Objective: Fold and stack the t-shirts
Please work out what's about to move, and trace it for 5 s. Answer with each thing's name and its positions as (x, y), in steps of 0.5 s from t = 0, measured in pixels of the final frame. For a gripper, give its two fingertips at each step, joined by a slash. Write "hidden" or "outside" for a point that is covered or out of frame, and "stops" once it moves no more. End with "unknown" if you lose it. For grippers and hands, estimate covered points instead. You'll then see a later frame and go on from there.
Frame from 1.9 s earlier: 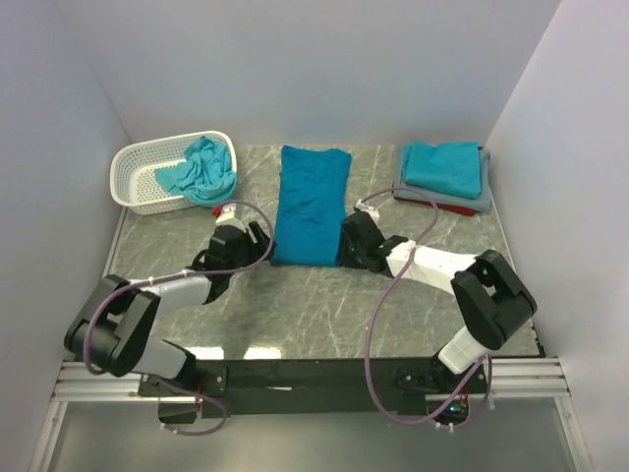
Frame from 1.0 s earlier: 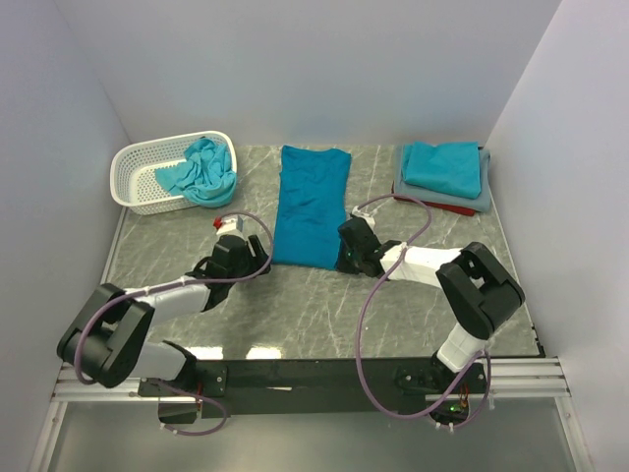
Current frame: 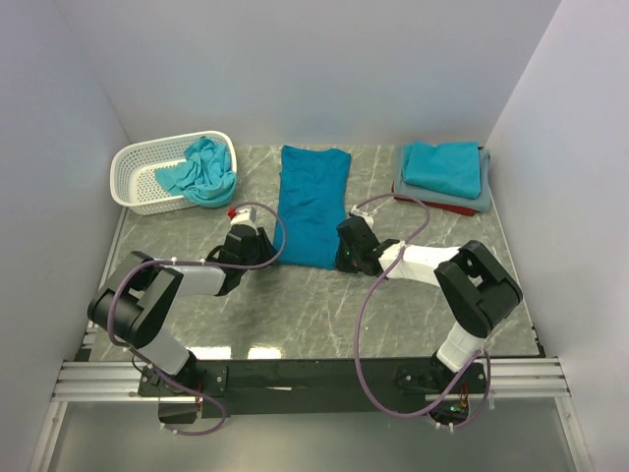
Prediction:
blue t-shirt: (311, 207) (311, 207) (306, 223) (307, 248) (316, 251) (315, 245) (315, 243) (315, 239) (312, 233) stops
robot's left gripper: (267, 254)/(276, 252) (275, 253)/(275, 253) (274, 272)/(274, 272) (277, 290)/(277, 290) (287, 289)/(287, 289) (283, 258)/(283, 258) (278, 246)/(278, 246) (278, 226)/(278, 226) (272, 208)/(272, 208) (258, 204)/(277, 195) (263, 223)/(276, 218)
robot's right gripper: (336, 265)/(336, 265) (336, 264)/(336, 264) (340, 278)/(340, 278) (347, 296)/(347, 296) (367, 288)/(367, 288) (368, 256)/(368, 256) (360, 236)/(360, 236) (356, 216)/(356, 216) (345, 199)/(345, 199) (338, 192)/(353, 196) (342, 228)/(356, 231)

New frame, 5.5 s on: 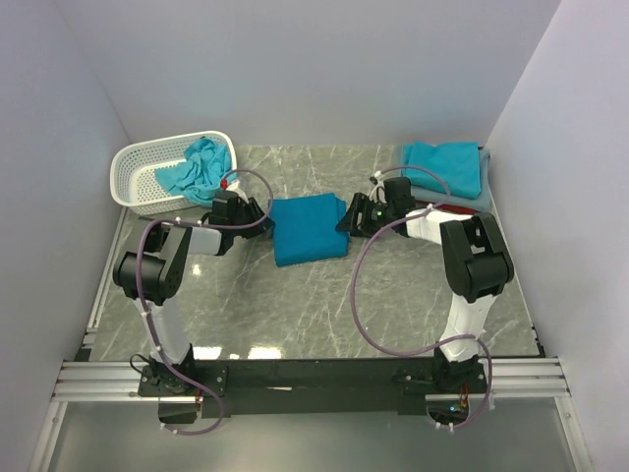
blue t-shirt: (310, 229) (310, 229) (311, 229) (321, 223) (363, 187) (396, 164) (417, 154) (441, 157) (454, 167) (456, 171) (456, 171)
robot's left gripper: (268, 226)/(274, 224) (277, 226)/(279, 226) (281, 226)/(282, 226) (274, 227)/(292, 222) (264, 227)/(282, 221) (260, 225)/(278, 219) (260, 222)/(278, 216) (261, 222)/(278, 216) (261, 222)/(278, 216) (262, 229)/(280, 223) (256, 232)/(277, 227)
robot's right gripper: (337, 228)/(349, 233) (333, 228)/(348, 234) (324, 230)/(331, 233) (338, 223)/(338, 223) (369, 167)/(369, 167) (399, 145)/(399, 145) (413, 131)/(413, 131) (439, 123)/(439, 123) (460, 142)/(468, 143) (454, 175)/(480, 183) (423, 205)/(450, 214)

